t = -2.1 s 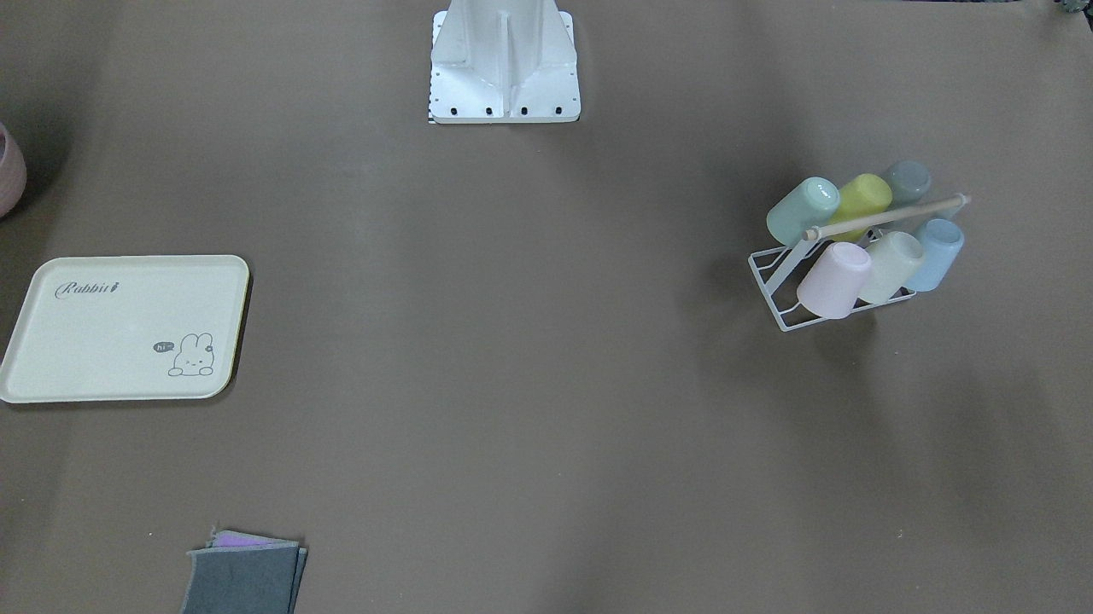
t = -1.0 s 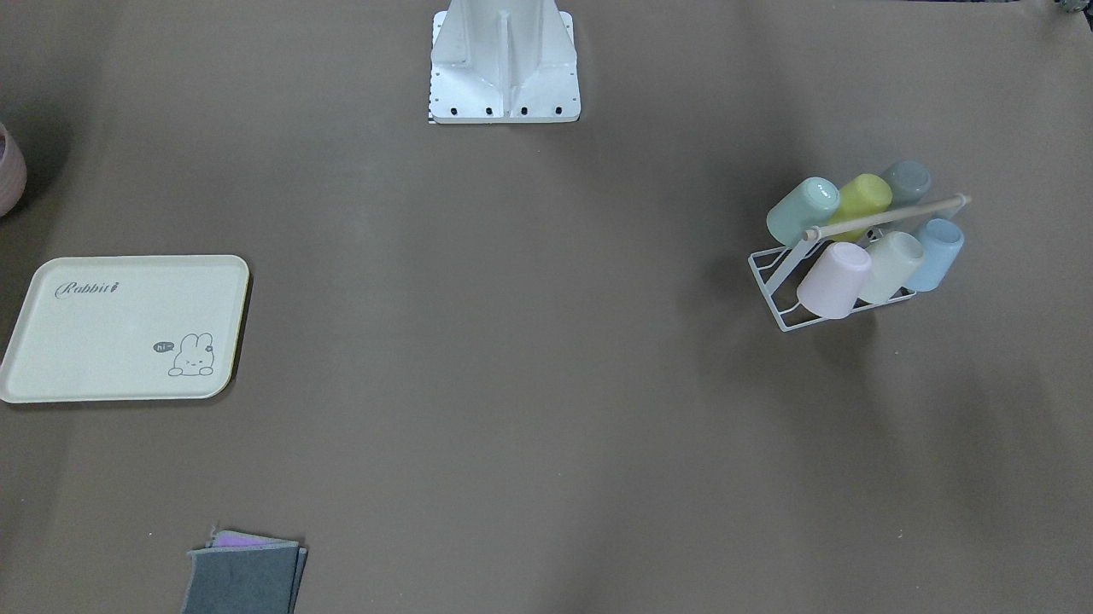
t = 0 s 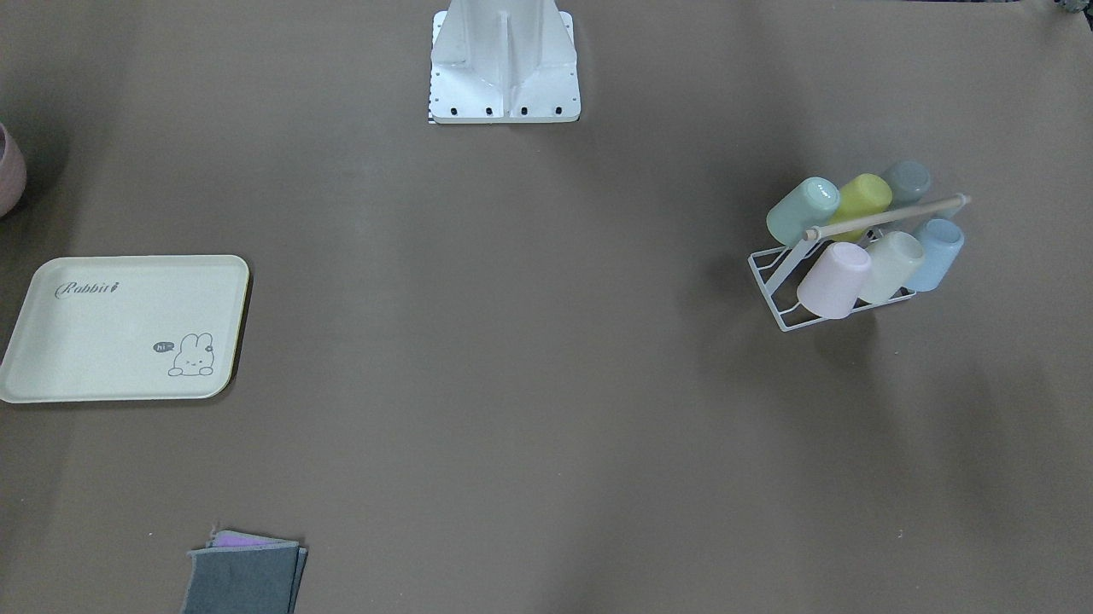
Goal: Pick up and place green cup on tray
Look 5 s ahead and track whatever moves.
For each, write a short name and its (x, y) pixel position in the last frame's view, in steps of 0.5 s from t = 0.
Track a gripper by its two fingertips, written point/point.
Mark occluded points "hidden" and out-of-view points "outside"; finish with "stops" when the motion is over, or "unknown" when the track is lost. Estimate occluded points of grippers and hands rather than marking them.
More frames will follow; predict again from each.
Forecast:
robot's left gripper: outside outside outside outside outside outside outside (1054, 185)/(979, 159) (917, 164)/(851, 128) (857, 152)/(805, 114) (813, 129)/(785, 97)
robot's right gripper: outside outside outside outside outside outside outside outside (16, 304)/outside (26, 318)/outside (38, 336)/outside

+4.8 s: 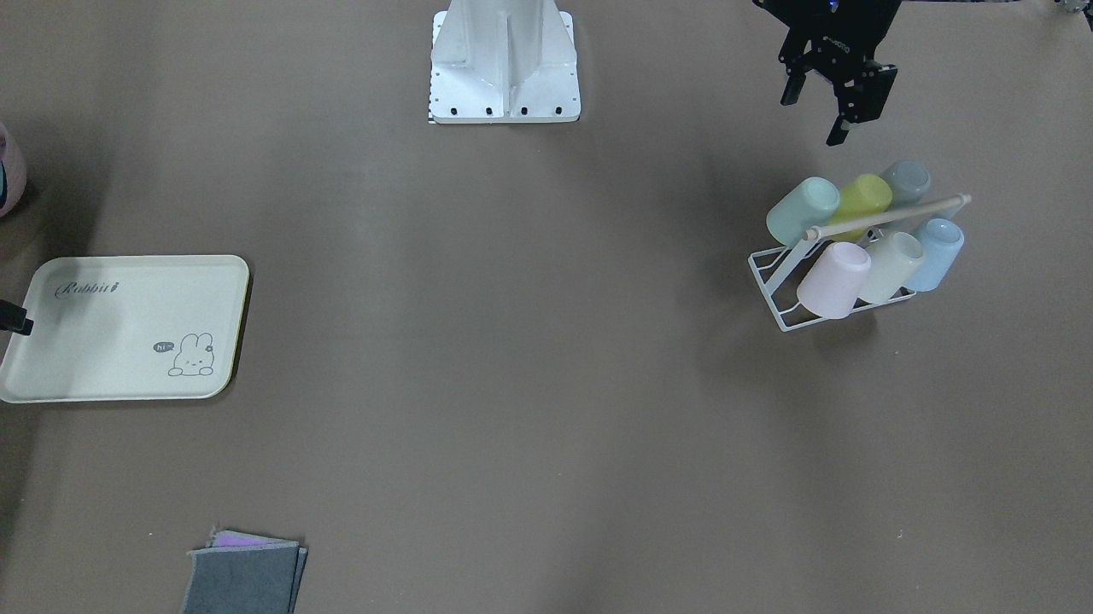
white rabbit tray: (126, 327) (126, 327) (125, 327) (124, 327) (121, 329) (116, 334) (117, 339) (121, 344) (196, 335) (272, 325) (353, 310)
robot's left gripper: (830, 142)/(789, 106) (813, 118)/(804, 92) (823, 130)/(846, 115) (813, 161)/(852, 149) (782, 183)/(823, 171) (778, 198)/(819, 186) (784, 209)/(825, 195) (784, 214)/(826, 200) (775, 219)/(822, 205) (776, 222)/(823, 208) (782, 225)/(819, 214)
robot's right gripper: (34, 327)/outside (38, 339)/outside (33, 336)/outside (27, 335)/outside (26, 335)/(0, 333) (16, 336)/(12, 335) (18, 336)/(14, 335) (2, 334)/outside outside (82, 316)/(79, 316) (242, 309)/(239, 310)

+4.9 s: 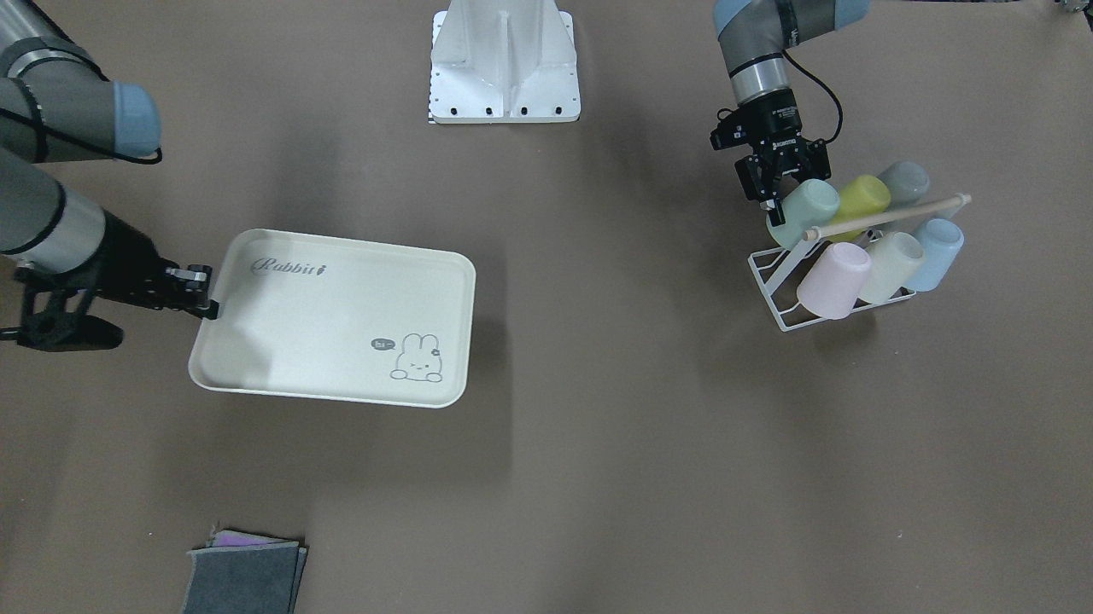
green cup: (804, 211) (818, 204) (834, 193) (857, 174) (819, 177) (775, 183) (705, 192) (613, 208) (588, 229) (562, 249) (541, 267)
white rabbit tray: (335, 317) (443, 276) (527, 250) (557, 257) (557, 269) (554, 281) stops
robot's left gripper: (778, 223)/(821, 211) (796, 222)/(830, 212) (808, 210)/(843, 201) (833, 186)/(869, 178) (826, 163)/(857, 163) (797, 152)/(807, 164) (700, 194)/(687, 199) (605, 215)/(582, 203) (559, 226)/(531, 199) (562, 269)/(532, 238) (555, 282)/(527, 250)
robot's right gripper: (212, 312)/(209, 312) (345, 280)/(342, 280) (421, 255)/(418, 256) (452, 269)/(449, 269) (449, 284)/(446, 285) (448, 287)/(444, 288) (457, 295)/(414, 302) (356, 331)/(296, 339) (235, 343)/(173, 357) (113, 321)/(48, 341) (5, 285)/outside

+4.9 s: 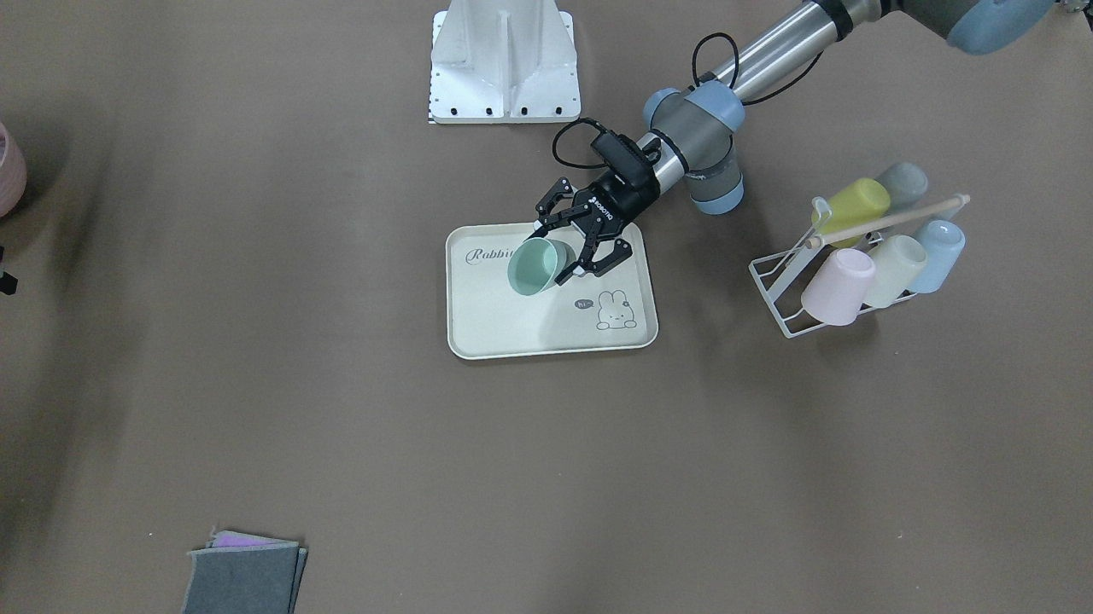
green cup: (541, 266) (538, 270) (535, 273) (532, 275) (530, 266) (528, 257) (527, 253) (526, 252) (524, 254) (518, 262) (513, 270)
robot's left gripper: (556, 282)/(527, 250) (555, 284)/(528, 253) (548, 290)/(521, 260) (547, 291)/(520, 261) (545, 288)/(519, 258) (542, 277)/(516, 245) (542, 269)/(517, 236) (544, 269)/(517, 234) (545, 271)/(515, 232) (548, 272)/(515, 230) (537, 257)/(501, 209)
robot's right gripper: (21, 289)/outside outside outside outside outside outside stops

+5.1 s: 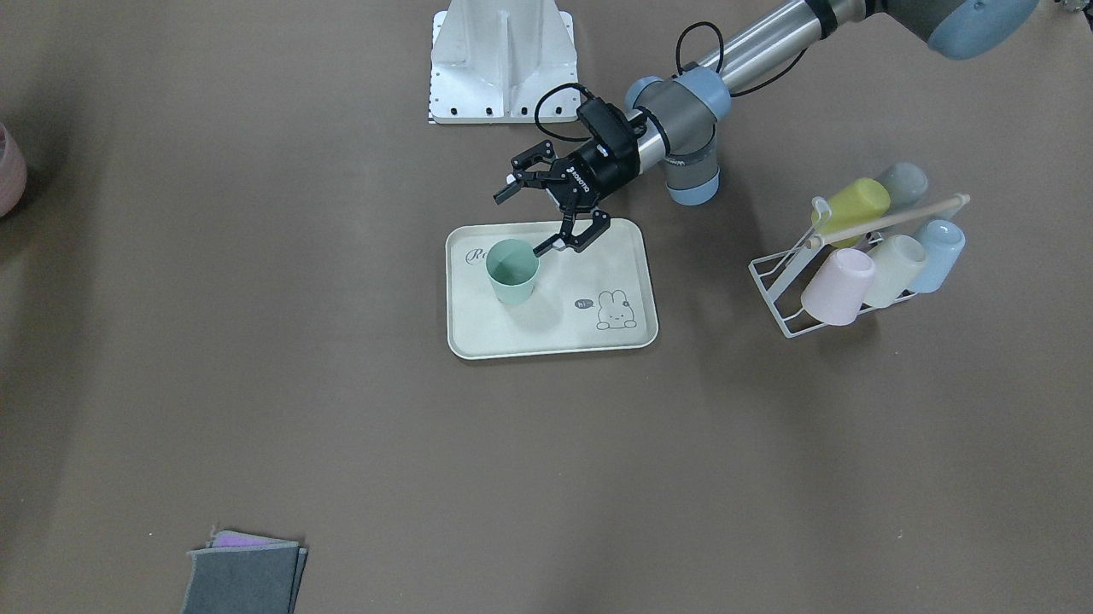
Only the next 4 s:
robot's left gripper: (534, 254)/(498, 205) (546, 272)/(493, 223) (715, 369)/(631, 329) (989, 394)/(893, 373) outside/(1074, 319) outside outside stops

